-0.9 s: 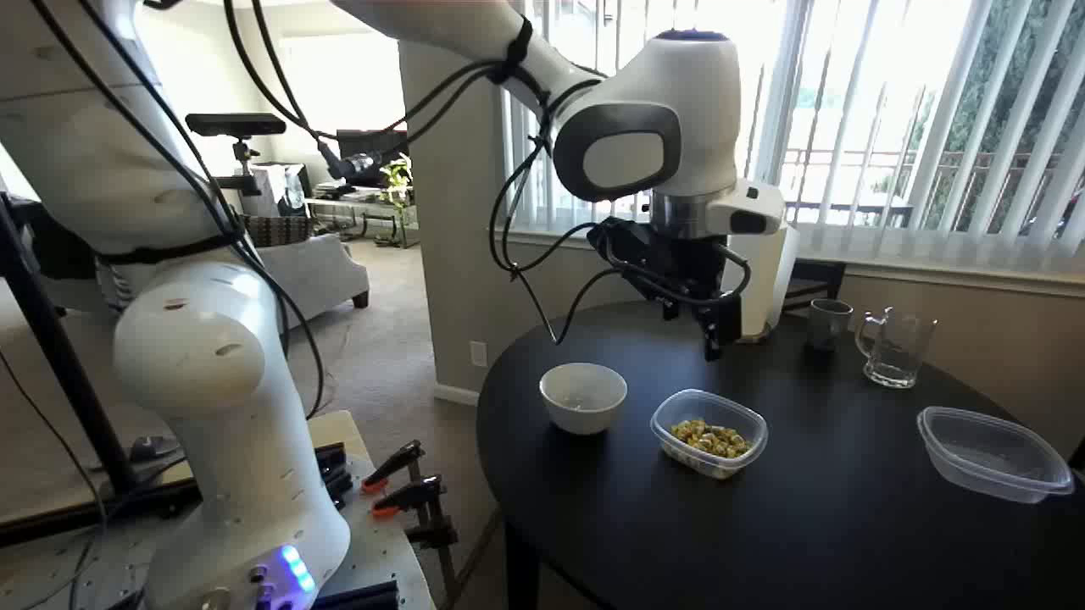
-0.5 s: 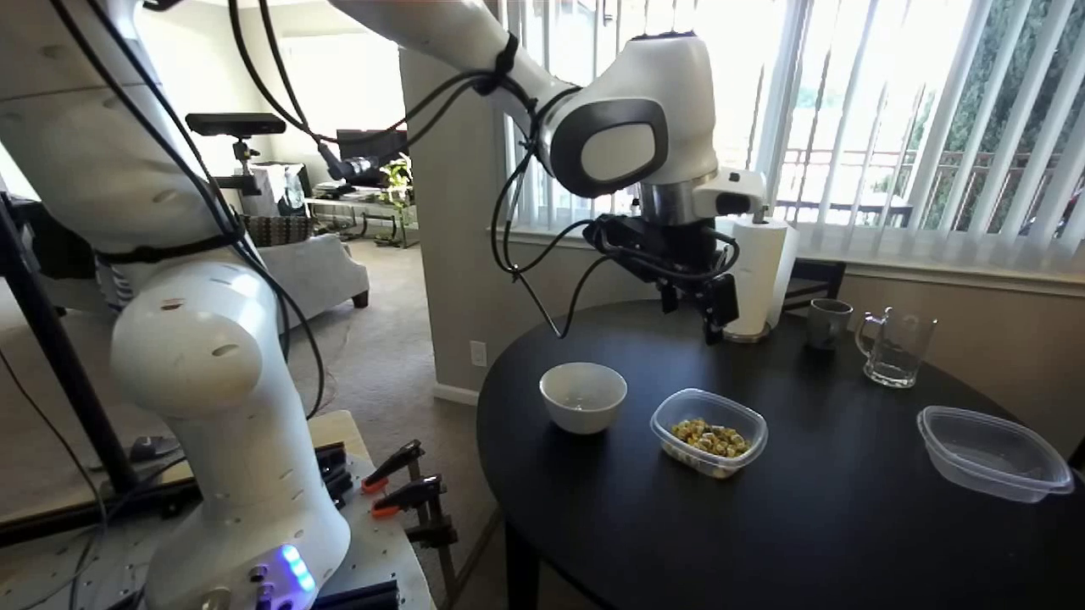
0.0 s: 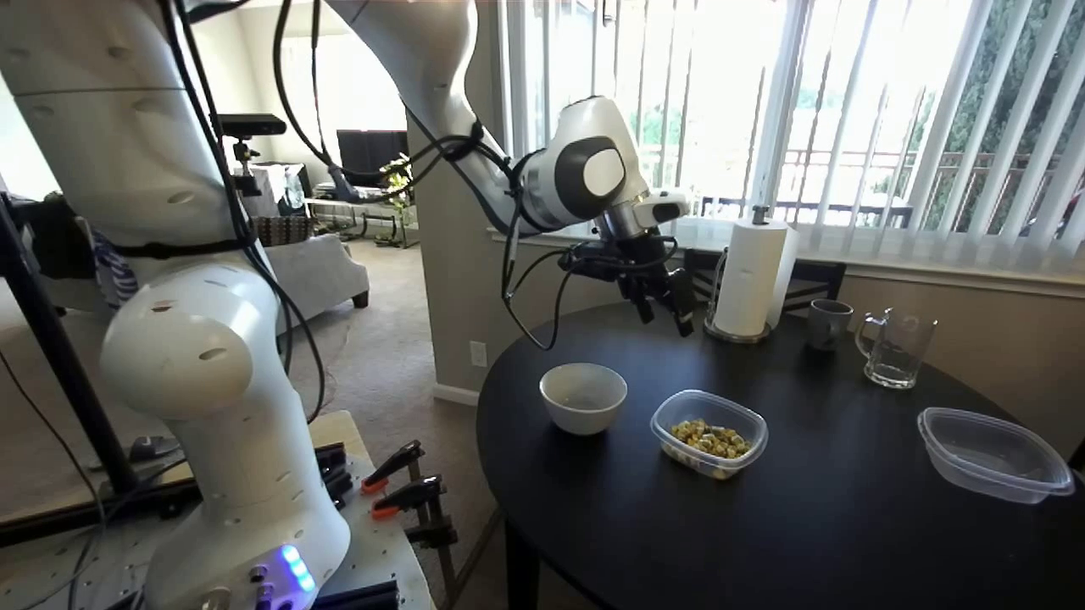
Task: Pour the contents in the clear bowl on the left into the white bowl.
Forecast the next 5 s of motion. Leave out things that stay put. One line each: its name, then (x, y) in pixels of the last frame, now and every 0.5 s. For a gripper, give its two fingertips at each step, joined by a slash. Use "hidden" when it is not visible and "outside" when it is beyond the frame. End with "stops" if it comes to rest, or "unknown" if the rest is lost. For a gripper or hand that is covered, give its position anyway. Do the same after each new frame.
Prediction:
clear plastic container: (709, 432) (709, 432) (709, 432) (709, 432) (709, 432) (709, 433) (719, 443) (717, 442) (700, 421) (639, 374) (590, 339)
yellow snack pieces: (710, 442) (710, 442) (710, 442) (710, 442) (710, 442) (711, 443) (719, 451) (715, 452) (699, 431) (638, 388) (590, 356)
robot gripper: (648, 320)/(687, 334) (633, 358)/(668, 370) (641, 370)/(676, 385) (651, 381)/(686, 397) (660, 391)/(695, 409) (670, 401)/(701, 419) (690, 416)/(693, 421) (688, 408)/(692, 413) (681, 380)/(684, 386) (625, 337)/(628, 342) (584, 307)/(586, 312)

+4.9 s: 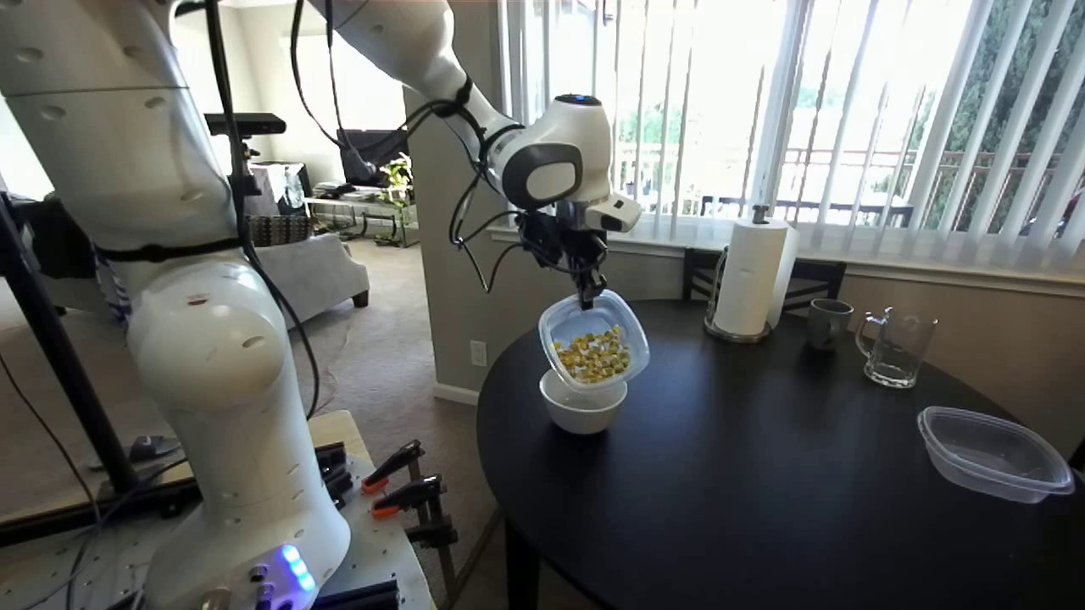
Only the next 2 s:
clear plastic container: (593, 341) (580, 336) (567, 331) (554, 326) (553, 319)
yellow snack pieces: (593, 356) (581, 358) (569, 360) (559, 364) (575, 393)
robot gripper: (585, 305)/(587, 310) (582, 312)/(584, 316) (579, 319)/(581, 323) stops

